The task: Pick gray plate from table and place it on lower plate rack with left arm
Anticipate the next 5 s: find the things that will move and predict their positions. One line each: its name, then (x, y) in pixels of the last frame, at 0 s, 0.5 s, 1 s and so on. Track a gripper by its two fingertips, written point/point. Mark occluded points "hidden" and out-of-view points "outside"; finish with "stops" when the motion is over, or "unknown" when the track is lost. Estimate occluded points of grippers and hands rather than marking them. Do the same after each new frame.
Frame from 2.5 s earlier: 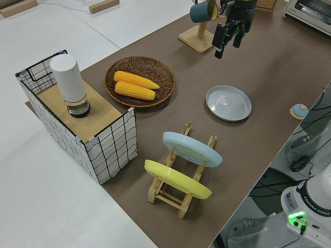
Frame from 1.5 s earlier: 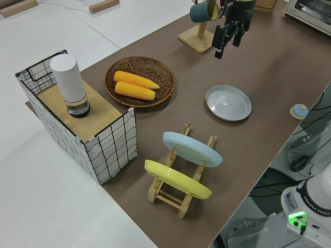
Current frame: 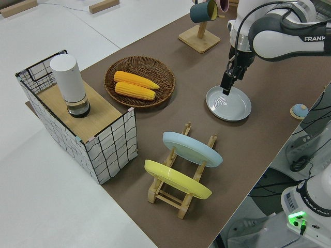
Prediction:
gray plate: (229, 103) (229, 103) (229, 103) (229, 103) (229, 103) (230, 103) (230, 102) (234, 97) (241, 85) (248, 73) (249, 73)
robot gripper: (226, 94)/(236, 80) (224, 110)/(233, 95) (221, 118)/(230, 103) (218, 124)/(227, 109) (217, 126)/(225, 112) (219, 122)/(224, 112) (220, 119)/(224, 113) (225, 110)/(227, 106) (232, 96)/(234, 92) (239, 81)/(241, 78) (239, 76)/(242, 73)

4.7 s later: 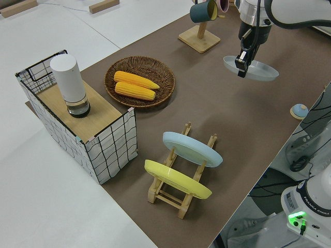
gray plate: (251, 69) (247, 76) (242, 82) (237, 88) (232, 96) (226, 104) (220, 111) (213, 118) (209, 122) (207, 124) (206, 125)
robot gripper: (241, 76)/(243, 73) (239, 76)/(241, 73) (236, 77)/(238, 74) (234, 78)/(236, 75) (231, 85)/(233, 82) (227, 92)/(229, 89) (222, 99)/(224, 96) (216, 107)/(218, 103) (213, 111)/(215, 107) (211, 113)/(213, 109) (209, 110)/(213, 104)

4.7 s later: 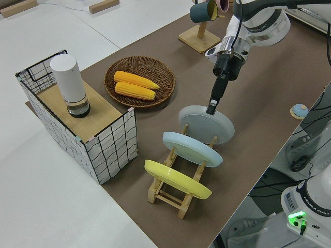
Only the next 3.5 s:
robot gripper: (210, 114)/(212, 110) (209, 108)/(213, 101) (208, 103)/(214, 92) (209, 94)/(217, 81) (218, 74)/(226, 60) (224, 53)/(236, 43) (227, 47)/(241, 37) (227, 48)/(243, 37)

